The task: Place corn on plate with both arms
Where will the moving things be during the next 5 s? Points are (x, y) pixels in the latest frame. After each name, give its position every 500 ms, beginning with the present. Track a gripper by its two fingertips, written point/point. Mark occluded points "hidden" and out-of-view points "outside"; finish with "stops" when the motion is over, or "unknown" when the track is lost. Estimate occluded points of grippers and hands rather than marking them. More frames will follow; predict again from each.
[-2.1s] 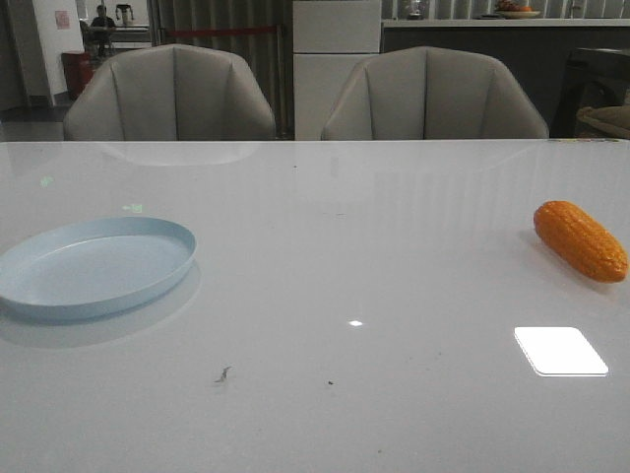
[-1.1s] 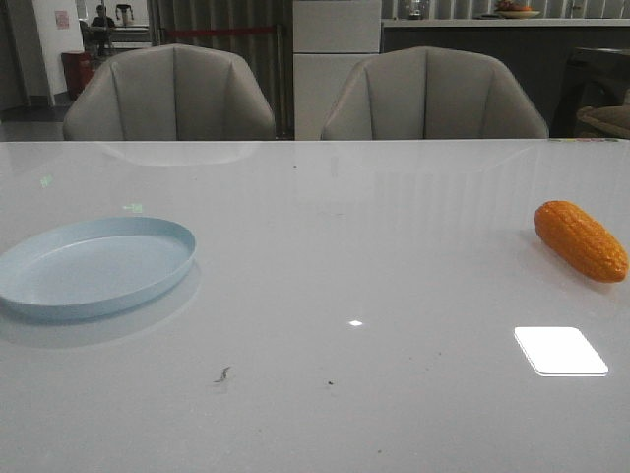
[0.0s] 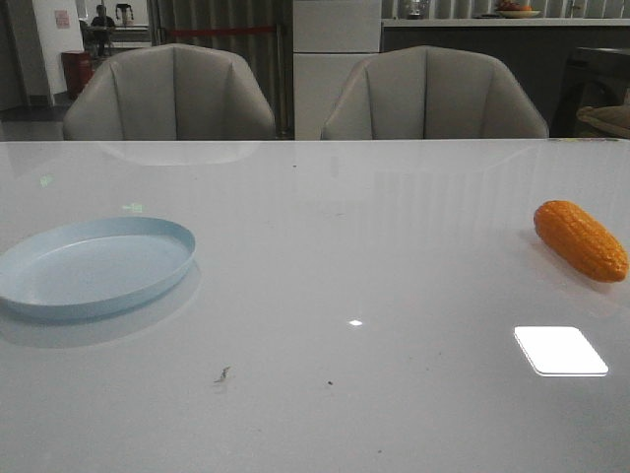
light blue plate: (94, 267) (94, 267) (94, 267) (94, 267) (94, 267) (94, 267) (108, 245) (127, 216) (260, 130) (285, 187) (309, 245)
robot's left gripper: outside outside outside outside outside/(17, 216) outside/(30, 283) (3, 283)/(19, 282) (41, 200)/(53, 199) (177, 123)/(187, 120) (241, 212)/(252, 210) (219, 255)/(259, 250)

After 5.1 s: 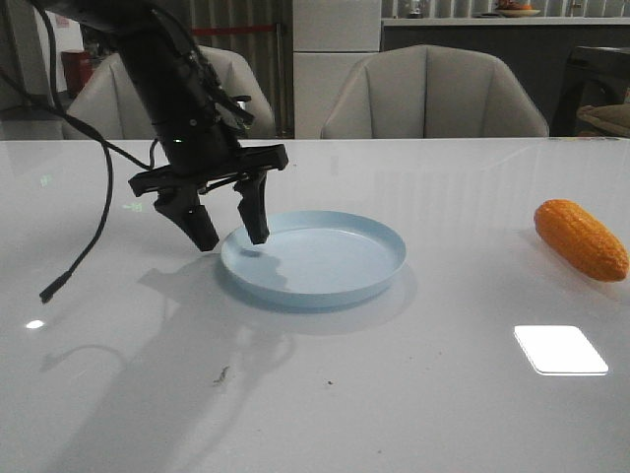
orange corn cob: (581, 240) (581, 240) (581, 240) (581, 240) (581, 240) (581, 240) (581, 240) (582, 240) (540, 231) (440, 208) (342, 187)
robot's left gripper: (219, 255)/(259, 250) (198, 150)/(228, 152) outside outside outside outside outside outside outside outside outside
robot's right gripper: outside outside outside outside outside (559, 112)/(621, 111) (538, 209)/(595, 208) (536, 251)/(587, 249) (537, 239)/(578, 237) (407, 154)/(443, 154) (298, 198)/(335, 194)

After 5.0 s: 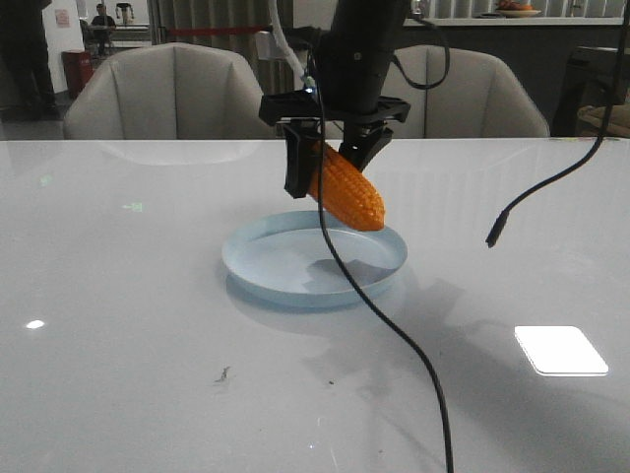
orange corn cob: (342, 186) (341, 231) (339, 236) (338, 237) (326, 245) stops
robot's right gripper: (298, 197)/(335, 193) (297, 246)/(333, 240) (295, 246)/(333, 240) (293, 246)/(332, 240) (290, 246)/(334, 240) (278, 229)/(328, 224) (280, 55)/(332, 52) outside outside outside outside

